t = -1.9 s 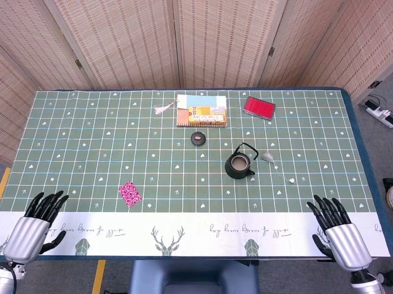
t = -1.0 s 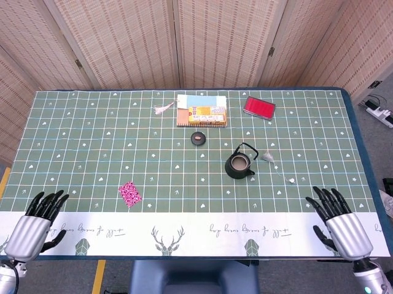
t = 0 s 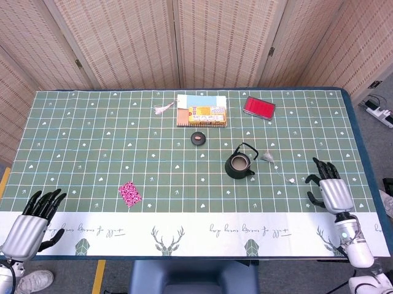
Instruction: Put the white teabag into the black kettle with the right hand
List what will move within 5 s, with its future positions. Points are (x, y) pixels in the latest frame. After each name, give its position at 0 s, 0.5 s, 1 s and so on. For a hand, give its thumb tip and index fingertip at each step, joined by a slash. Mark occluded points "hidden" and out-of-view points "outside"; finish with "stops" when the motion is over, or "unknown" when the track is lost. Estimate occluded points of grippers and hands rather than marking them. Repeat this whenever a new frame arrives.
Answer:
white teabag: (268, 157) (268, 157) (268, 157) (268, 157) (268, 157) (268, 157) (268, 157) (268, 157) (271, 171) (254, 162) (247, 171)
left robot hand: (63, 230)/(66, 194) (63, 230)/(65, 194) (63, 229)/(66, 194) (64, 230)/(66, 194) (64, 229)/(66, 194) (64, 229)/(66, 194) (64, 229)/(65, 193) (64, 230)/(66, 194) (63, 228)/(64, 193) (60, 227)/(61, 191) (56, 224)/(55, 187)
right robot hand: (309, 192)/(306, 182) (300, 188)/(298, 178) (299, 187)/(298, 179) (294, 186)/(293, 179) (292, 183)/(291, 179) (292, 183)/(292, 179) (292, 182)/(292, 178) (291, 176)/(292, 173) (286, 167)/(287, 164) (275, 157)/(277, 154) (262, 152)/(264, 148)

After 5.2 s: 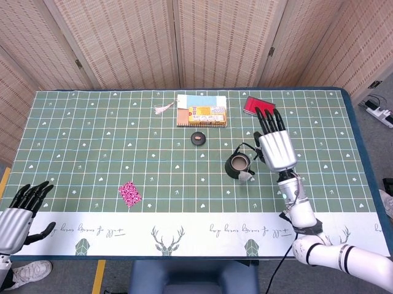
white teabag: (244, 176) (240, 172) (238, 159) stops
right robot hand: (257, 150)/(259, 146) (246, 145)/(248, 142) (247, 142)/(249, 138) (247, 149)/(248, 145) (252, 151)/(252, 147) (258, 151)/(260, 147) (266, 154)/(267, 151) (273, 161)/(274, 158) (272, 163)/(270, 155) (275, 166)/(268, 138) (271, 171)/(261, 142)

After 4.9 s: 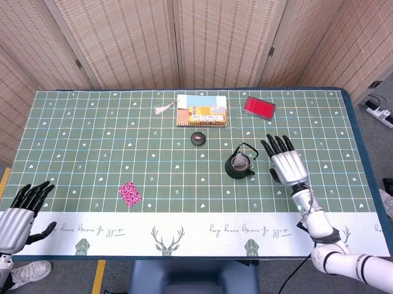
left robot hand: (55, 222)/(54, 186) (56, 223)/(55, 186) (53, 222)/(52, 185) (53, 221)/(50, 184) (50, 219)/(47, 182) (49, 218)/(45, 181) (48, 217)/(44, 180) (47, 217)/(43, 180) (48, 217)/(43, 180) (48, 218)/(43, 180) (50, 219)/(46, 182)
right robot hand: (271, 170)/(262, 141) (271, 178)/(258, 148) (265, 185)/(254, 156) (254, 190)/(246, 162) (244, 190)/(235, 162) (248, 184)/(239, 157) (245, 184)/(236, 158) (245, 187)/(237, 161) (247, 188)/(239, 163) (248, 185)/(240, 160) (264, 185)/(255, 155)

